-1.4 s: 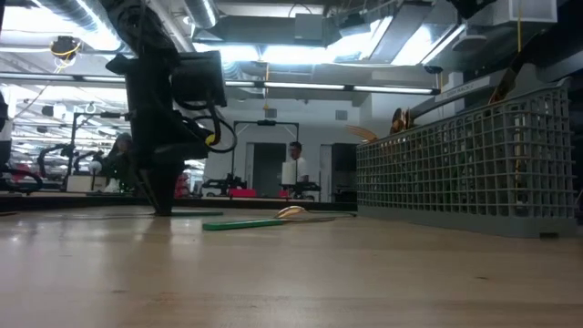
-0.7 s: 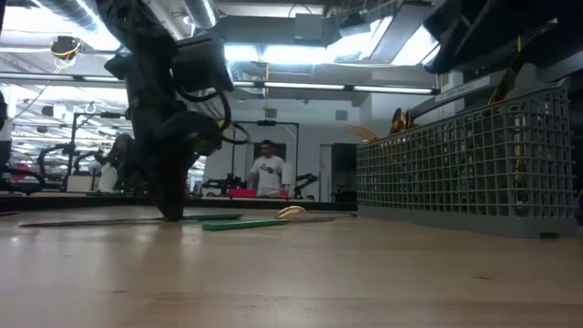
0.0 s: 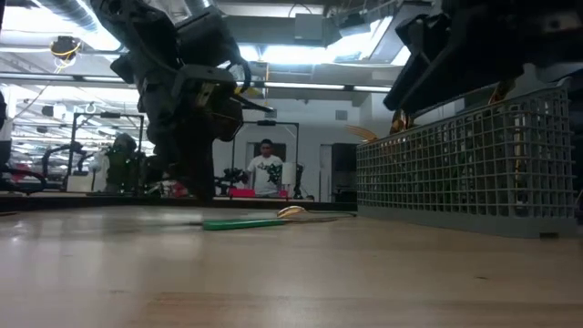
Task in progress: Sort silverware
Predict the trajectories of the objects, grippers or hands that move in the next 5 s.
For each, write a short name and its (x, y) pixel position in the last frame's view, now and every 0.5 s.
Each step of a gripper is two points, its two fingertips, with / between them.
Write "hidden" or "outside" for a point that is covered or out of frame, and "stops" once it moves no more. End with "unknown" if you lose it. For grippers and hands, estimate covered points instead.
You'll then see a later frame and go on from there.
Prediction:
green-handled gold knife: (182, 221) (176, 223) (170, 225) (158, 229) (143, 233) (128, 238) (132, 239) (143, 240) (150, 241) stops
green-handled gold knife: (269, 223) (269, 223) (269, 223) (278, 225) (294, 228) (310, 231) stops
robot's left gripper: (206, 201)/(207, 199) (198, 208)/(201, 201) (201, 204)/(201, 203) (190, 233)/(189, 236) (159, 241)/(150, 243) (132, 245)/(116, 247) (151, 258)/(136, 262) (160, 252)/(139, 257) (166, 245)/(144, 250) (167, 245)/(145, 249) (169, 242)/(149, 245)
robot's right gripper: (401, 112)/(388, 108) (404, 114)/(390, 111) (395, 102)/(382, 101) (375, 69)/(364, 72) (359, 65)/(350, 69) (287, 129)/(281, 131) (269, 178)/(265, 174) (277, 195)/(271, 190) (276, 195)/(273, 193) (265, 124)/(263, 127) (262, 135)/(263, 140)

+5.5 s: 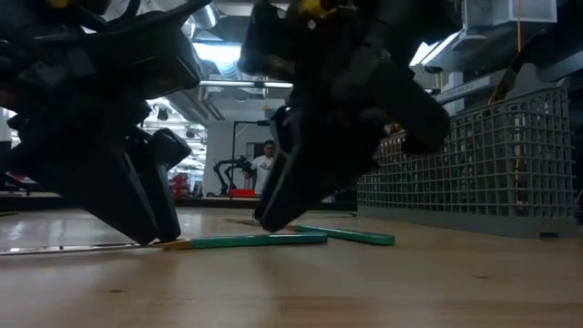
green-handled gold knife: (153, 244) (155, 244) (161, 242) (164, 245) (165, 245) (168, 243) (171, 241) (172, 241) (174, 241) (178, 240) (184, 238)
robot's left gripper: (169, 239)/(149, 240) (178, 229)/(159, 229) (176, 216)/(155, 212) (160, 198)/(141, 192) (149, 189)/(126, 181) (152, 186)/(129, 179) (139, 175)/(108, 172) (137, 154)/(99, 158) (184, 215)/(163, 233) (182, 248)/(169, 264) (178, 261)/(177, 262)
robot's right gripper: (263, 225)/(257, 217) (265, 271)/(257, 261) (271, 278)/(270, 275) (262, 262)/(261, 261) (262, 249)/(261, 252) (265, 242)/(264, 248) (264, 242)/(263, 248) (264, 241)/(263, 247) (267, 241)/(266, 247) (269, 239)/(268, 246) (276, 235)/(275, 243)

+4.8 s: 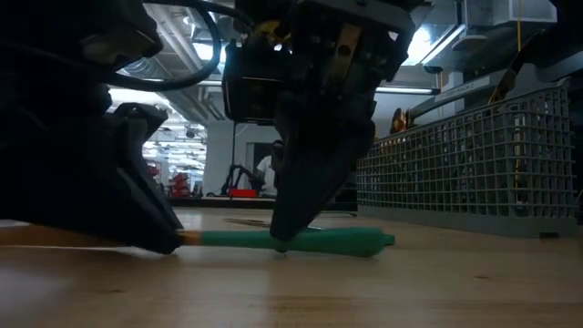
green-handled gold knife: (182, 239) (188, 236) (187, 235) (201, 209) (260, 143) (331, 78) (378, 48) (394, 79) (416, 97) (428, 100) (428, 100)
green-handled gold knife: (488, 115) (488, 115) (488, 115) (488, 115) (488, 115) (488, 115) (488, 115) (487, 115) (473, 114) (468, 113) (469, 112)
robot's left gripper: (178, 259)/(176, 262) (183, 257)/(183, 258) (169, 253)/(169, 253) (168, 244)/(168, 244) (283, 133)/(283, 133) (367, 35)/(367, 35) (373, 50)/(373, 50) (392, 74)/(392, 74) (415, 96)/(413, 98) (423, 89)/(421, 92) (423, 89)/(421, 92)
robot's right gripper: (276, 236)/(275, 244) (275, 237)/(274, 244) (266, 218)/(266, 227) (309, 133)/(306, 142) outside outside outside outside outside outside outside

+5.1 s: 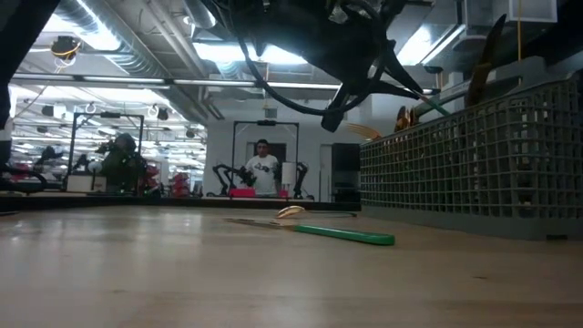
green-handled gold knife: (428, 100) (432, 118) (437, 137) (439, 148) stops
robot's left gripper: (423, 89)/(421, 92) (427, 83)/(421, 93) (431, 77)/(420, 95) (389, 70)/(385, 81) (172, 106)/(173, 102) outside outside outside outside outside outside

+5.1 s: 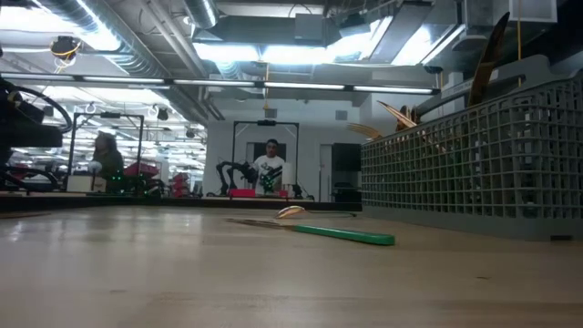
green-handled gold knife: (7, 216) (13, 222) (28, 206) (60, 200) (111, 197) (170, 185) (226, 165) (260, 145) (267, 139) stops
robot's left gripper: outside outside outside (36, 202)/(44, 197) (133, 210)/(139, 203) (196, 181)/(201, 173) (238, 146)/(241, 138) (262, 127)/(265, 119) stops
robot's right gripper: outside outside outside/(418, 6) (382, 4)/(373, 13) (371, 8)/(363, 17) (357, 94)/(349, 98) (357, 77)/(348, 82) (340, 73)/(335, 77) (300, 78)/(302, 84) (272, 53)/(276, 60) (266, 76)/(271, 82)

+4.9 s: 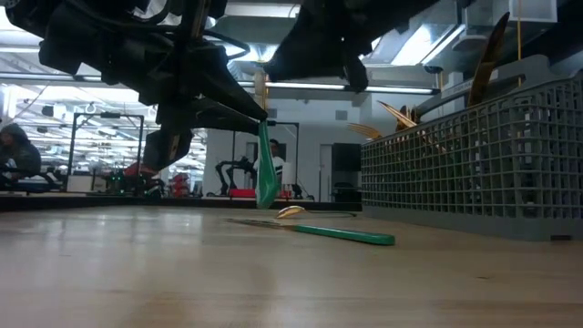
green-handled gold knife: (311, 231) (311, 231) (311, 231) (311, 231) (311, 231) (311, 231) (311, 231) (311, 231) (306, 230) (286, 229) (281, 229)
green-handled gold knife: (264, 140) (264, 141) (272, 144) (296, 234) (284, 236) (284, 236) (284, 236) (284, 236) (272, 235) (259, 238) (245, 239)
robot's left gripper: (261, 128)/(264, 121) (262, 128)/(264, 120) (261, 129)/(264, 121) (262, 128)/(265, 120) (263, 123)/(263, 116) (291, 159)/(285, 157) (276, 218)/(267, 219) (253, 247)/(241, 250) (237, 266)/(227, 272) (235, 266)/(231, 267) (237, 262)/(236, 261)
robot's right gripper: (267, 72)/(272, 79) (263, 80)/(268, 86) (254, 95)/(260, 101) (247, 113)/(248, 115) (270, 109)/(270, 110) (364, 14)/(364, 17) outside outside (420, 61)/(415, 65) (392, 144)/(377, 151) (353, 231)/(348, 224)

